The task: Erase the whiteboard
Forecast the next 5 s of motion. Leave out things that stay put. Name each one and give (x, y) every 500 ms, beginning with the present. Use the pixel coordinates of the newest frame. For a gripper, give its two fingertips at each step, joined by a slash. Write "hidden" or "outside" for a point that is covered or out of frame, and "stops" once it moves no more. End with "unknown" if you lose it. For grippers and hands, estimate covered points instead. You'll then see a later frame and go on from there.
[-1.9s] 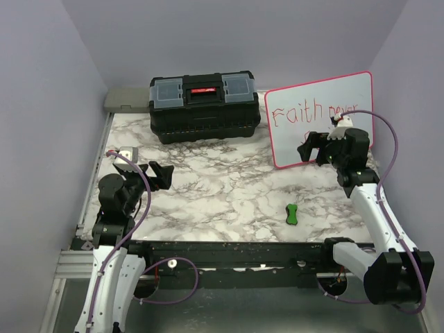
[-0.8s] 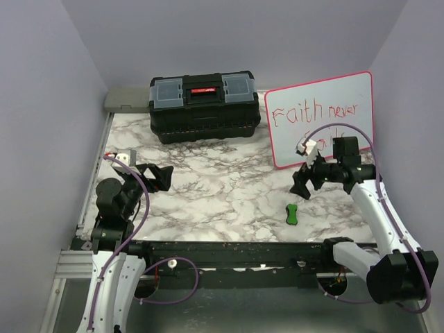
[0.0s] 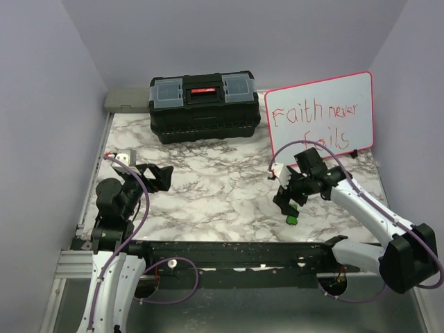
green bone-shaped eraser: (291, 214) (291, 214) (291, 214) (291, 214) (291, 214) (290, 213) (289, 212) (289, 211) (289, 211) (290, 210) (295, 206)
robot's right gripper: (282, 212)/(289, 191) (288, 216)/(297, 198) (286, 215)/(294, 199) (288, 216)/(296, 202) (300, 207)/(303, 203) (291, 207)/(292, 206) (273, 194)/(280, 184) (284, 214)/(292, 197) (283, 213)/(290, 201) stops

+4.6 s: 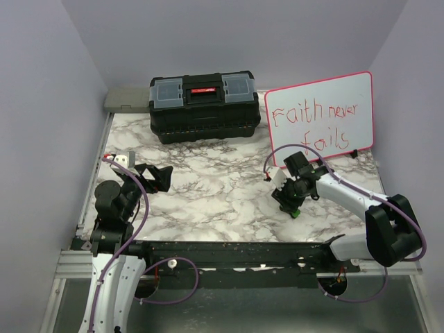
green bone-shaped eraser: (290, 210) (296, 204) (302, 199) (308, 194) (309, 194) (309, 194) (309, 194) (304, 185) (303, 180) stops
robot's left gripper: (148, 164)/(171, 166) (148, 164)/(171, 166) (148, 164)/(171, 166) (148, 164)/(171, 166) (148, 164)/(171, 166) (148, 164)/(171, 166) (148, 164)/(171, 166) (180, 163)/(196, 165) (226, 150)/(241, 152) (248, 137)/(262, 136) (253, 138)/(267, 135)
robot's right gripper: (285, 210)/(289, 201) (287, 210)/(291, 203) (294, 200)/(295, 199) (302, 195)/(308, 189) (304, 195)/(311, 189) (305, 193)/(310, 190) (307, 192)/(309, 191) (302, 182)/(303, 182) (302, 179)/(303, 178) (303, 176)/(304, 175) (304, 175)/(305, 175)

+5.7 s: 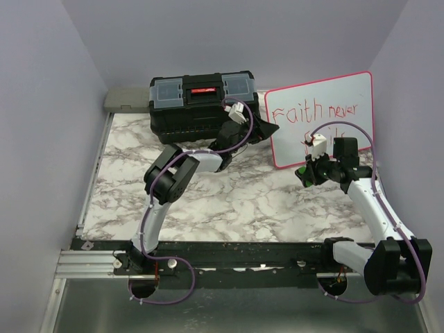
pink-framed whiteboard: (321, 119) (321, 119) (321, 119) (321, 119) (320, 118) (319, 117) (317, 114) (314, 113) (312, 113) (315, 108) (318, 108)
robot's left gripper: (266, 129)/(276, 126) (272, 126)/(279, 123) (275, 131)/(280, 130) (277, 133)/(280, 132) (282, 134)/(282, 134) (282, 125)/(282, 125) (280, 117)/(280, 117) (277, 119)/(277, 119) (273, 118)/(273, 118) (282, 102)/(282, 102) (285, 103)/(285, 103)

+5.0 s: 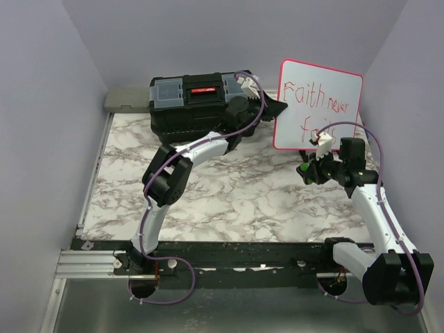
green bone-shaped eraser: (305, 173) (305, 173) (305, 174) (305, 174) (307, 173) (312, 169) (316, 166) (317, 166) (314, 170) (312, 172) (312, 173)
pink-framed whiteboard: (318, 108) (316, 112) (318, 110) (318, 110) (320, 110) (324, 108) (327, 107) (325, 111) (315, 118) (308, 123) (307, 128)
robot's left gripper: (285, 103)/(285, 103) (277, 116)/(277, 116) (280, 111)/(280, 111) (279, 112)/(279, 112) (284, 113)/(284, 113) (284, 109)/(284, 109) (297, 87)/(297, 87) (295, 99)/(295, 99) (277, 112)/(277, 112) (271, 129)/(271, 129) (269, 136)/(269, 136)
robot's right gripper: (305, 172)/(306, 172) (305, 172)/(306, 172) (305, 173)/(306, 172) (305, 173)/(306, 172) (305, 173)/(306, 172) (306, 172)/(307, 171) (316, 163)/(317, 163) (316, 166)/(317, 165) (313, 170)/(314, 169) stops

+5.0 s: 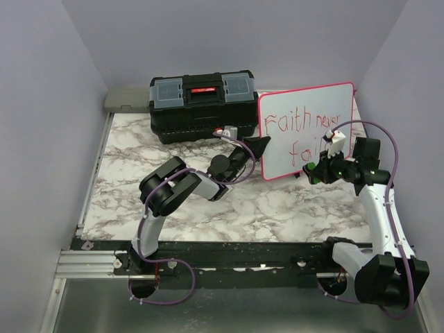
green bone-shaped eraser: (312, 173) (312, 173) (302, 164) (293, 155) (283, 146) (278, 138) (274, 131) (273, 132) (273, 129) (272, 127) (271, 132)
robot's left gripper: (269, 137)/(269, 137) (272, 147)/(272, 147) (271, 152)/(271, 152) (272, 150)/(272, 150) (271, 142)/(271, 142) stops
robot's right gripper: (312, 172)/(313, 171) (311, 172)/(312, 172) (305, 162)/(306, 161) (283, 148)/(284, 147) (283, 145)/(284, 144) (283, 142)/(284, 141) (273, 130)/(274, 129) (272, 133)/(273, 132) (277, 120)/(278, 119) (269, 135)/(270, 134) (271, 121)/(272, 120)

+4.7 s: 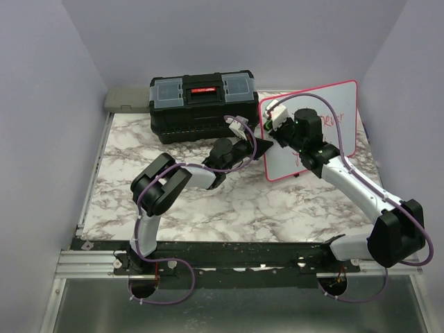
green bone-shaped eraser: (271, 130) (271, 133) (272, 136) (273, 139) hidden hidden hidden (271, 133) (273, 130) (275, 130) (277, 128)
robot's right gripper: (273, 128)/(274, 127) (267, 132)/(268, 131) (277, 139)/(278, 138) (278, 142)/(279, 140) (266, 137)/(266, 136) (278, 143)/(279, 142) (280, 124)/(281, 123) (273, 133)/(274, 132) (283, 130)/(284, 129) (268, 129)/(269, 128) (281, 128)/(282, 127)

